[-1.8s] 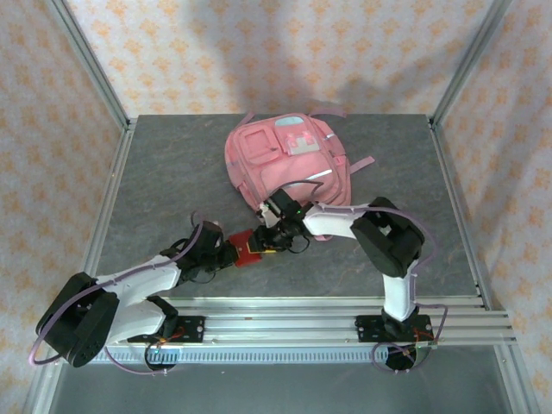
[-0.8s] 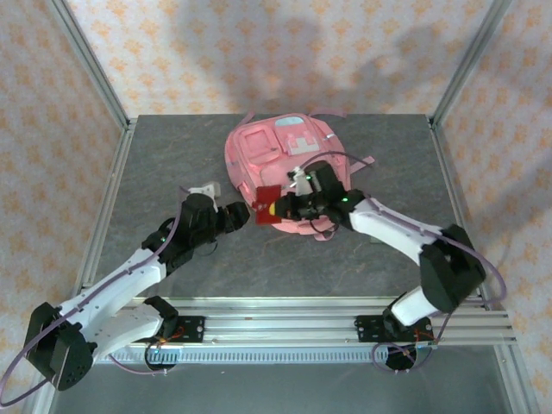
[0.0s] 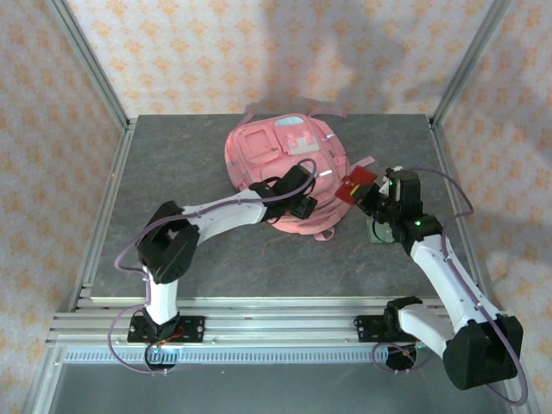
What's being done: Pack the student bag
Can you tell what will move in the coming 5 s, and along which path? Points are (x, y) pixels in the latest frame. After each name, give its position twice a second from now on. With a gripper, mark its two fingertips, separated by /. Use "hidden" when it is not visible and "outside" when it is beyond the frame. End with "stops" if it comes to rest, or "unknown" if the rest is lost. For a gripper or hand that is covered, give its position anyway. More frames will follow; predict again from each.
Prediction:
red wallet: (356, 185) (356, 189) (348, 193) (324, 189) (307, 177) (301, 179) (297, 184) hidden hidden hidden hidden
robot's left gripper: (288, 190)/(307, 201) (296, 191)/(296, 191) (297, 170)/(297, 170) (298, 160)/(298, 160) (302, 160)/(302, 160) (296, 159)/(296, 159) (298, 161)/(298, 161) (295, 164)/(295, 164) (290, 172)/(290, 172) stops
robot's right gripper: (355, 192)/(355, 192) (355, 195)/(355, 195) (348, 202)/(348, 202) (323, 196)/(323, 197) (302, 178)/(302, 178) (294, 177)/(302, 187) (301, 190)/(301, 190) (306, 188)/(314, 194) (378, 221)/(387, 236) (375, 234)/(381, 250) (378, 242)/(378, 243)

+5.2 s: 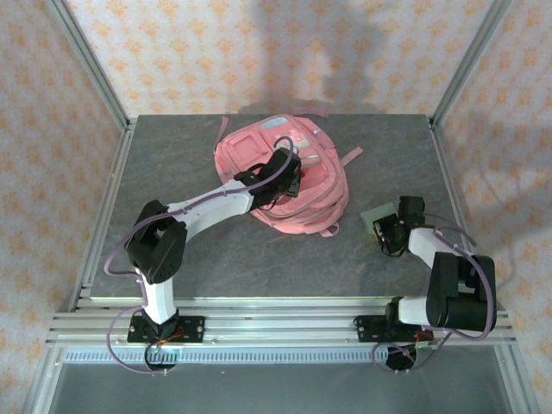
green wallet: (380, 219) (385, 217) (387, 209) (390, 201) (378, 192) (345, 182) (318, 173) hidden hidden hidden hidden
robot's left gripper: (289, 177)/(289, 177) (289, 178)/(289, 178) (289, 178)/(289, 178) (289, 178)/(289, 178) (290, 177)/(290, 177) (289, 163)/(289, 163) (290, 161)/(290, 161) (299, 164)/(299, 164) (299, 164)/(299, 164) (269, 177)/(285, 176) (255, 184)/(271, 180)
robot's right gripper: (377, 233)/(377, 233) (382, 224)/(386, 231) (380, 228)/(384, 234) (384, 223)/(384, 223) (386, 200)/(386, 200) (350, 184)/(350, 184) (320, 183)/(320, 183) (308, 176)/(308, 176) (296, 179)/(300, 184) (311, 203)/(318, 208) (310, 206)/(317, 210)

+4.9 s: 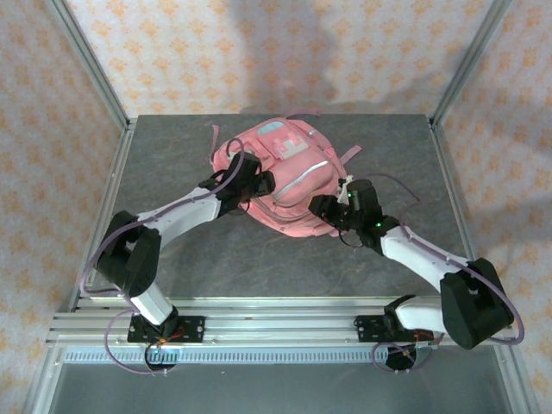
pink backpack: (282, 175) (284, 174) (280, 175) (277, 176) (275, 176) (274, 174) (274, 173) (274, 174) (276, 175) (287, 178) (294, 179)
robot's left gripper: (252, 183)/(268, 179) (266, 179)/(266, 179) (262, 184)/(262, 184) (264, 182)/(264, 182) (264, 182)/(264, 182) (266, 179)/(266, 179) (266, 179)/(266, 179) (267, 181)/(267, 181) (269, 183)/(269, 183) (265, 169)/(267, 169) (246, 193)/(257, 190)
robot's right gripper: (309, 204)/(316, 208) (309, 209)/(316, 213) (301, 182)/(309, 186) (311, 186)/(324, 191) (276, 206)/(287, 207) (286, 200)/(286, 200) (287, 199)/(287, 199) (301, 204)/(301, 204) (315, 202)/(315, 202) (286, 216)/(286, 216) (272, 217)/(272, 217)

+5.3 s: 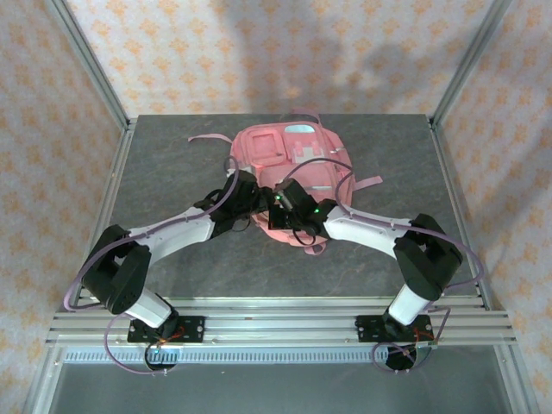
pink backpack: (294, 179) (298, 178) (301, 177) (304, 176) (306, 174) (303, 173) (296, 174) (292, 175) (294, 174) (297, 172) (298, 172)
robot's left gripper: (262, 197)/(270, 194) (261, 194)/(261, 194) (251, 188)/(259, 186) (280, 205)/(297, 202) (291, 198)/(291, 198) (282, 192)/(282, 192) (238, 169)/(247, 167) (241, 201)/(256, 194) (251, 198)/(266, 190) (262, 189)/(262, 189) (264, 188)/(264, 188)
robot's right gripper: (272, 217)/(272, 217) (285, 217)/(285, 217) (313, 218)/(313, 218) (311, 218)/(311, 218) (313, 217)/(313, 217) (327, 210)/(327, 210) (279, 211)/(279, 211) (276, 211)/(276, 211) (276, 211)/(276, 211) (277, 212)/(280, 212) (275, 209)/(286, 210)

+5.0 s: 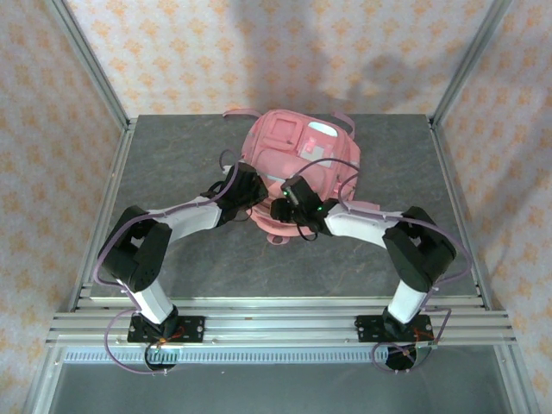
pink backpack: (298, 172) (298, 172) (293, 172) (288, 172) (285, 172) (285, 172) (286, 170) (281, 167) (269, 166) stops
robot's left gripper: (264, 188)/(264, 188) (264, 188)/(264, 188) (261, 186)/(261, 186) (241, 167)/(243, 166) (246, 191)/(259, 185) (259, 193)/(260, 193) (258, 192)/(258, 192) (259, 189)/(259, 189) (214, 178)/(227, 171) (186, 166)/(215, 153) (146, 177)/(177, 166)
robot's right gripper: (275, 209)/(286, 210) (281, 207)/(281, 207) (307, 213)/(307, 213) (286, 211)/(286, 211) (269, 212)/(269, 212) (271, 212)/(271, 212) (288, 206)/(288, 206) (295, 198)/(301, 199) (316, 200)/(335, 206) (326, 157)/(354, 170) (408, 161)/(431, 184)

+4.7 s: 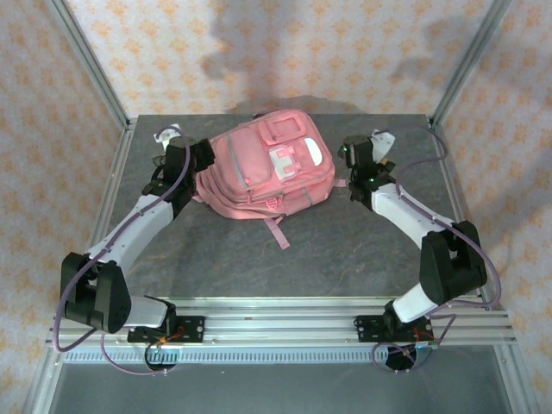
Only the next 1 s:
robot's left gripper: (168, 155)/(199, 143) (143, 205)/(173, 194) (149, 200)/(179, 189)
robot's right gripper: (356, 143)/(383, 159) (410, 181)/(434, 204) (390, 189)/(417, 204)

